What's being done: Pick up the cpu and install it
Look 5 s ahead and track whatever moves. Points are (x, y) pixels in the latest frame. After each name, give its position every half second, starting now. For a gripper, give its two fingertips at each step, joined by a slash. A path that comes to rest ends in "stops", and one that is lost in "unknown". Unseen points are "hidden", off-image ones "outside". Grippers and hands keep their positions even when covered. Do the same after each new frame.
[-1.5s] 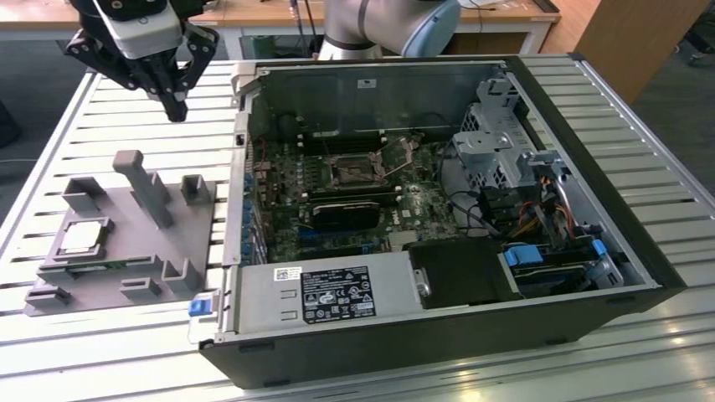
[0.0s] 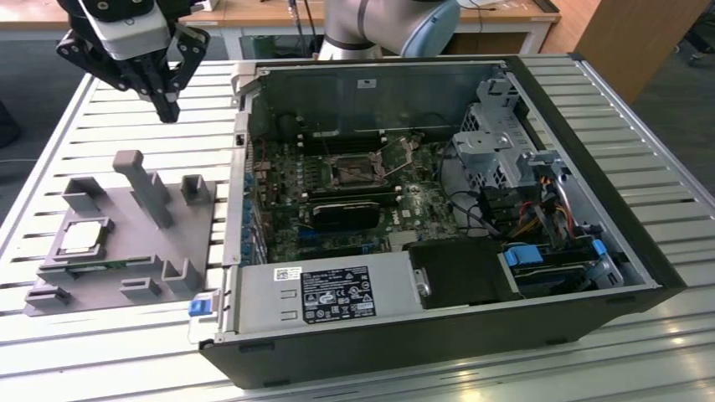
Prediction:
gripper: (182, 136)/(181, 136) (179, 137)/(178, 137) (176, 137)/(175, 137) (173, 137)/(172, 137) (170, 138)/(170, 138) (167, 138)/(167, 138) (165, 138)/(164, 138) (162, 138)/(161, 138) (159, 139)/(159, 139) stops

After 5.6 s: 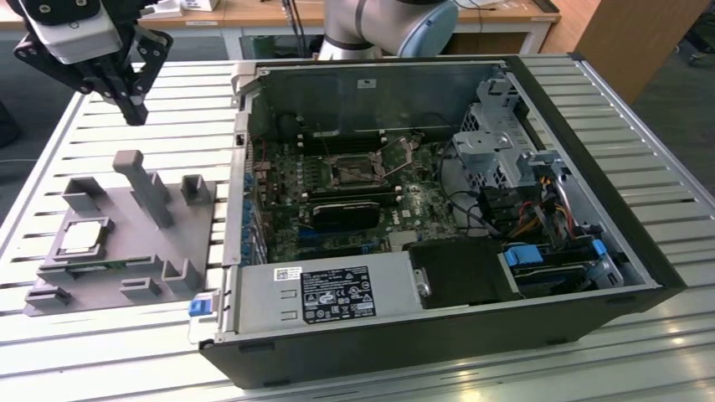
gripper: (151, 140)/(151, 140) (148, 140)/(148, 140) (146, 140)/(145, 140) (144, 141)/(143, 141) (141, 141)/(141, 141) (139, 141)/(138, 141) (137, 142)/(136, 142) (134, 142)/(134, 142) (132, 142)/(131, 142) stops

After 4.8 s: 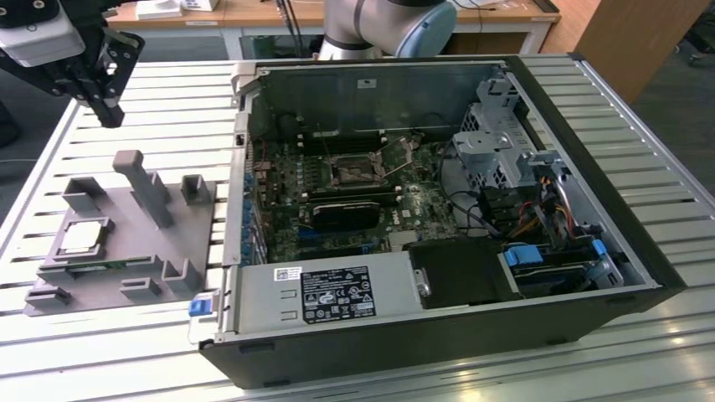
gripper: (128, 143)/(128, 143) (126, 143)/(126, 143) (124, 143)/(123, 143) (122, 143)/(121, 143) (120, 144)/(119, 144) (117, 144)/(117, 144) (115, 144)/(115, 144) (113, 144)/(113, 145) (111, 145)/(111, 145) (109, 145)/(109, 145) (105, 146)/(104, 146)

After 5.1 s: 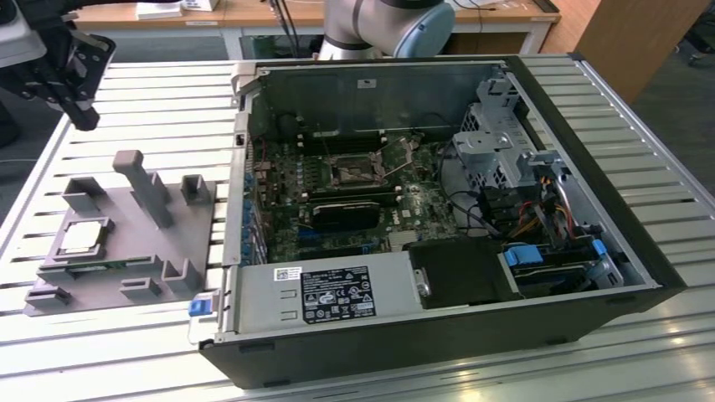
gripper: (105, 146)/(104, 146) (103, 146)/(102, 146) (101, 146)/(100, 146) (99, 146)/(98, 146) (97, 147)/(96, 147) (95, 147)/(94, 147) (93, 147)/(92, 147) (88, 149)/(88, 149) (80, 152)/(79, 152) (73, 153)/(73, 153) (69, 154)/(68, 154)

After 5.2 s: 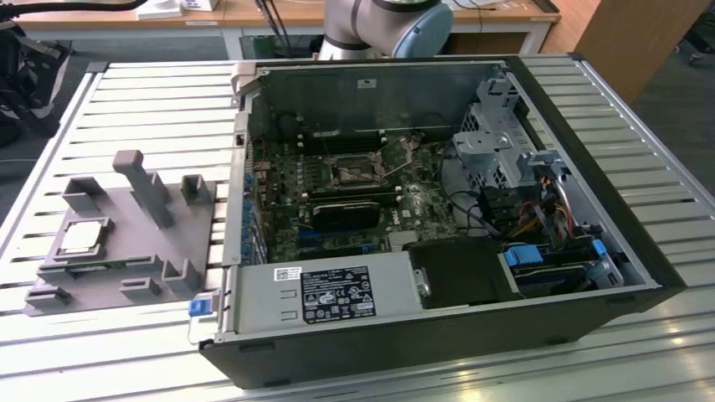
gripper: (67, 154)/(66, 154) (63, 155)/(62, 155) (59, 155)/(58, 155) (55, 156)/(54, 156) (49, 158)/(48, 158) (38, 160)/(37, 160) (27, 161)/(26, 161) (16, 162)/(16, 162) (10, 163)/(9, 163) stops

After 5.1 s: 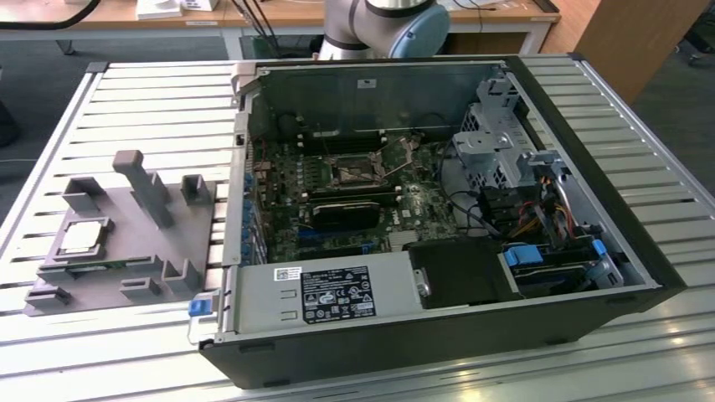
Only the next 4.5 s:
gripper: (12, 167)/(11, 167) (13, 169)/(12, 169) (15, 171)/(14, 171) (17, 173)/(16, 173) (18, 174)/(18, 174) (19, 175)/(18, 175) stops

